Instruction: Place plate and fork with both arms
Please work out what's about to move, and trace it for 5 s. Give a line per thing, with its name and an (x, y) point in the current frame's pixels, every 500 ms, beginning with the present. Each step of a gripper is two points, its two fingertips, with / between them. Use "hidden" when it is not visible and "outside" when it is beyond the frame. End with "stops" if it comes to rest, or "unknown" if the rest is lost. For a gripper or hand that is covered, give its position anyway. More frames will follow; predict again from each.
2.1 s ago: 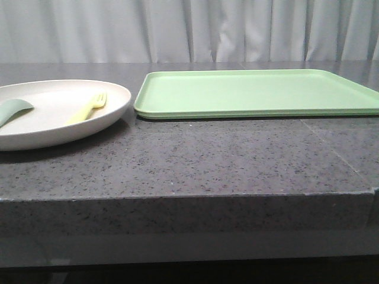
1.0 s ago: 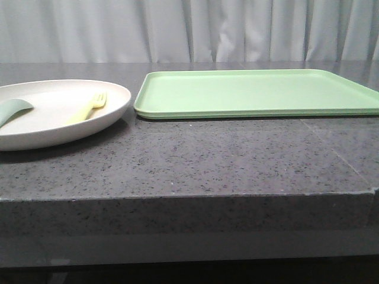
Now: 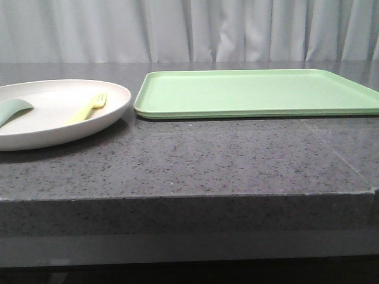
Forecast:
white plate: (47, 114) (47, 114) (47, 114) (47, 114) (47, 114) (47, 114) (46, 114) (46, 111) (62, 83) (129, 49) (247, 60)
yellow fork: (86, 109) (86, 109) (86, 109) (86, 109) (86, 109) (86, 109) (85, 109) (82, 109) (100, 82) (171, 45) (279, 57)
grey-green spoon: (7, 114) (7, 114) (7, 114) (7, 114) (7, 114) (7, 114) (6, 113) (5, 108) (23, 80) (96, 51) (213, 61)
robot's left gripper: outside outside outside outside outside outside outside outside outside (79, 34)/(80, 33) (179, 61)/(180, 60)

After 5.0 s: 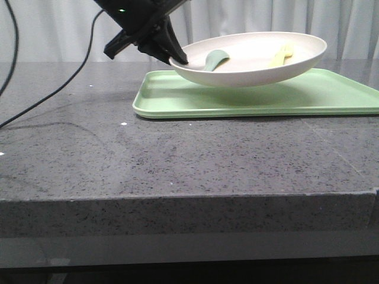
white plate: (248, 60) (246, 65) (246, 77) (246, 84) stops
yellow fork: (280, 57) (275, 65) (274, 78) (274, 84) stops
grey-green spoon: (214, 62) (214, 66) (215, 76) (217, 81) stops
robot's left gripper: (179, 61)/(180, 61) (175, 66)/(176, 65) (178, 69)/(184, 66) (169, 50)/(185, 41) (149, 11)/(149, 11) (1, 12)/(1, 12) outside outside outside stops
robot's right gripper: outside outside outside outside outside outside outside outside (269, 37)/(298, 46) (263, 64)/(289, 70) (262, 79)/(287, 85)

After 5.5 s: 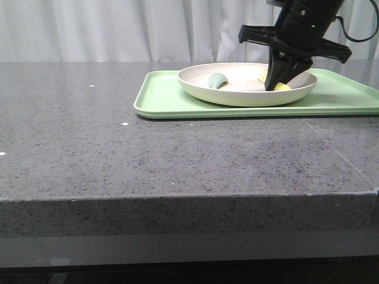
yellow fork: (275, 82) (306, 60) (333, 50) (340, 85) (339, 89) stops
robot's right gripper: (274, 83)/(280, 84) (279, 63)/(285, 64) (333, 52)/(340, 53) (339, 84)/(345, 84) (335, 77)/(356, 77) (364, 11)/(364, 11) outside outside outside stops

